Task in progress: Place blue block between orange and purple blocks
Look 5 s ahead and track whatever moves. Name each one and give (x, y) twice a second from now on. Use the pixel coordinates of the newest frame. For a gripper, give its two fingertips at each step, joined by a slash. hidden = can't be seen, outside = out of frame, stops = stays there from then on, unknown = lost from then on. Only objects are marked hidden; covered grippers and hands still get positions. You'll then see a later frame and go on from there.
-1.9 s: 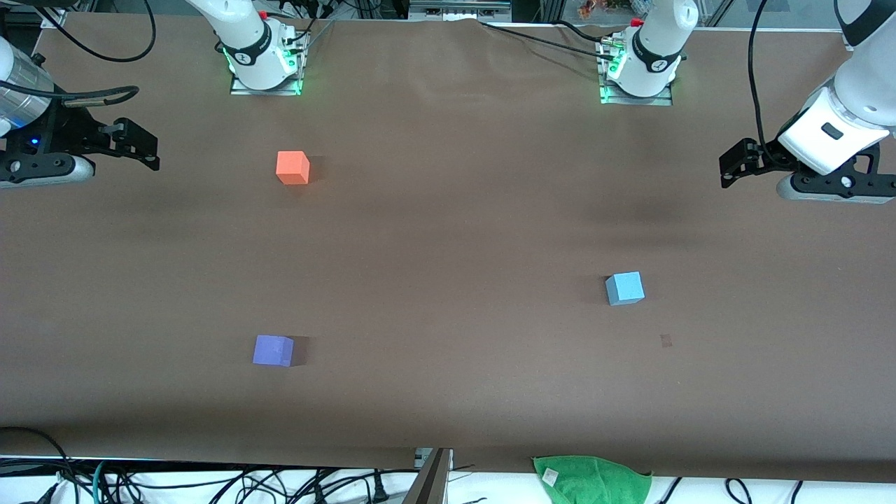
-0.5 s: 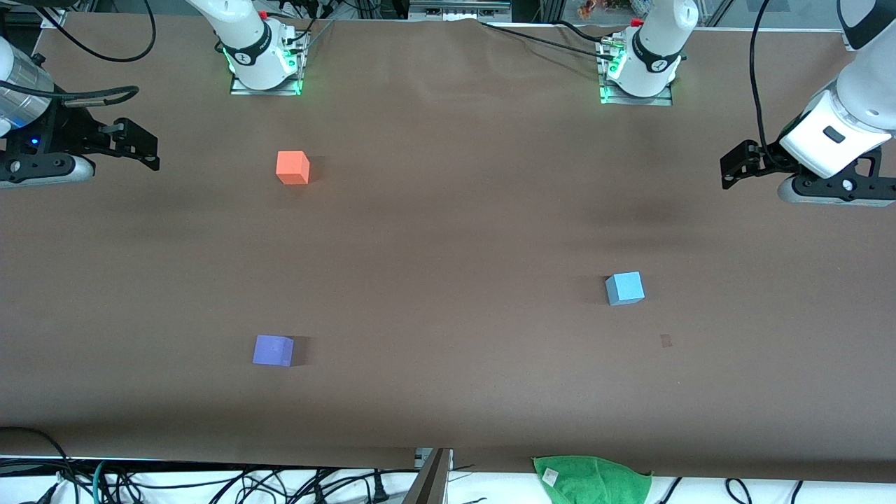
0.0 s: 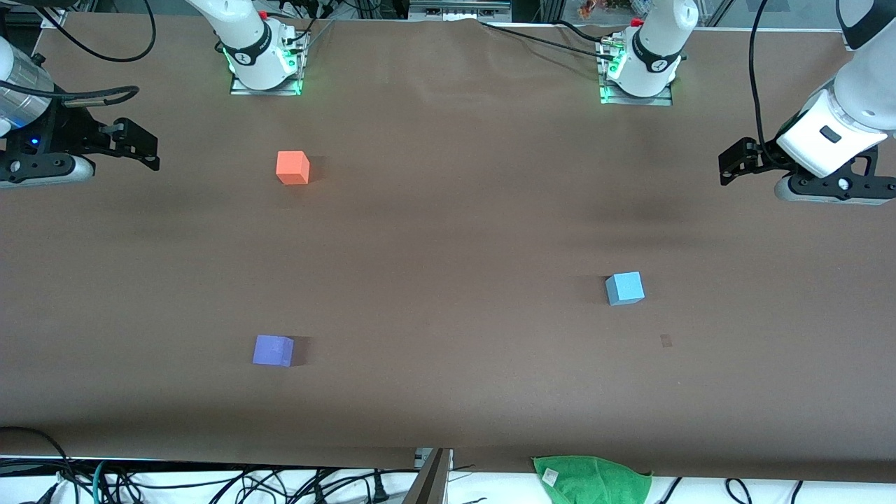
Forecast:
robot's left gripper: (725, 179)/(782, 182) (723, 177)/(779, 179) (712, 192)/(765, 194) (673, 260)/(718, 262) (626, 288)/(666, 288) (612, 291)/(650, 292) (607, 288)/(639, 289) (603, 287)/(626, 288) (527, 250)/(552, 254) (460, 226)/(482, 228) (457, 229)/(483, 231)

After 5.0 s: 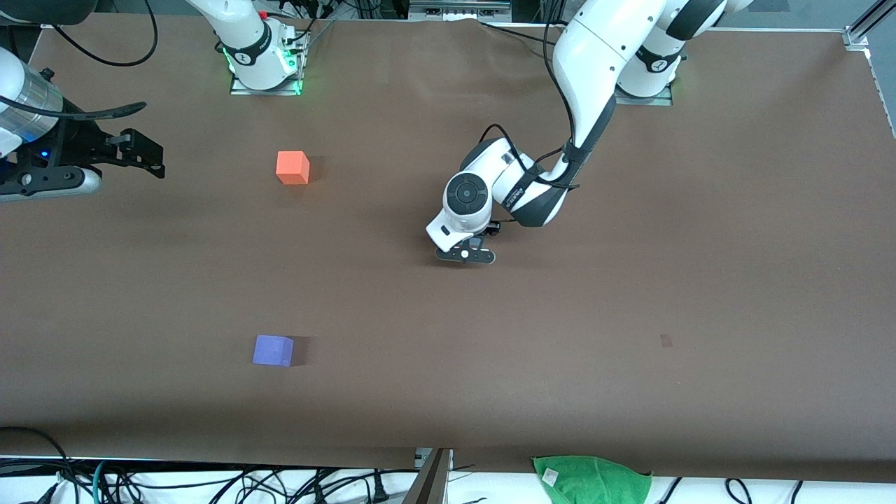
robot's left gripper: (458, 229)/(482, 231) (458, 223)/(496, 226) (516, 166)/(566, 169) (677, 174)/(731, 179) (722, 191)/(780, 194) (741, 184)/(798, 185) (720, 167)/(776, 169) (710, 163)/(767, 167) (715, 163)/(772, 167) (718, 173)/(776, 176) (731, 178)/(788, 179)
robot's right gripper: (103, 178)/(160, 173) (115, 187)/(171, 181) (150, 204)/(202, 196) (238, 208)/(288, 205) (337, 210)/(383, 215) (402, 221)/(442, 228) (433, 225)/(472, 231) (443, 232)/(481, 235) stops

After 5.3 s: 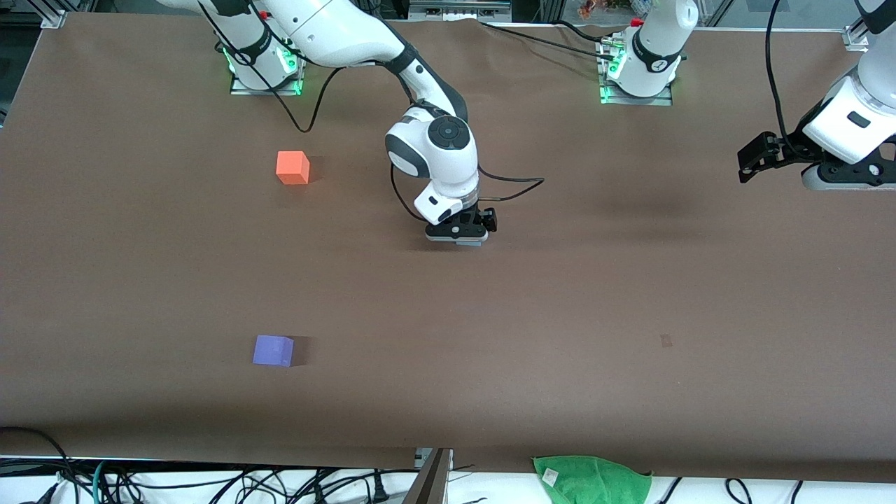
light blue block: (469, 228) (469, 228) (455, 239) (428, 252) (361, 268) (305, 266) (287, 253) (282, 248) stops
robot's right gripper: (446, 237)/(482, 238) (453, 239)/(475, 240) (455, 248)/(475, 249) (413, 260)/(434, 261) (344, 274)/(366, 271) (294, 274)/(315, 270) (271, 263)/(291, 260) (270, 260)/(290, 256) (267, 258)/(287, 255) (256, 259)/(293, 253) (242, 260)/(282, 254)

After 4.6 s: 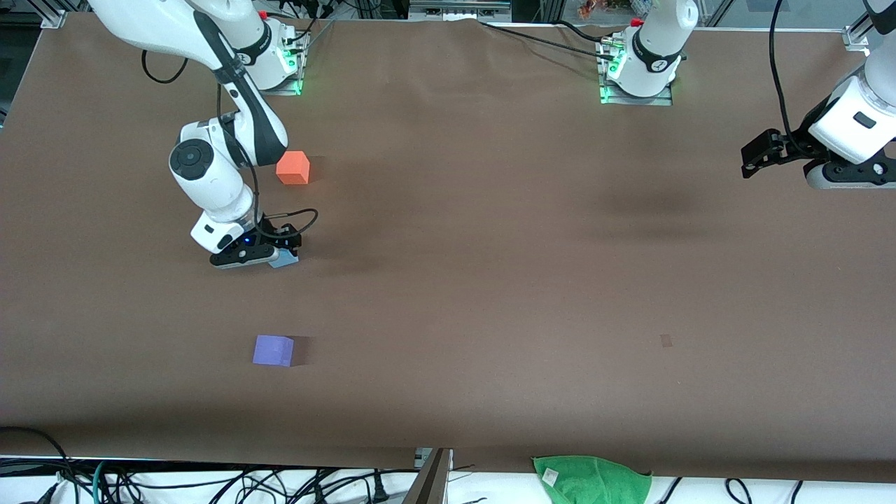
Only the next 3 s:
robot's right gripper: (255, 260)/(292, 254) (236, 259)/(277, 253) (194, 238)/(243, 232) (168, 215)/(222, 209) (127, 185)/(185, 182) (105, 165)/(163, 163) (105, 158)/(162, 155)

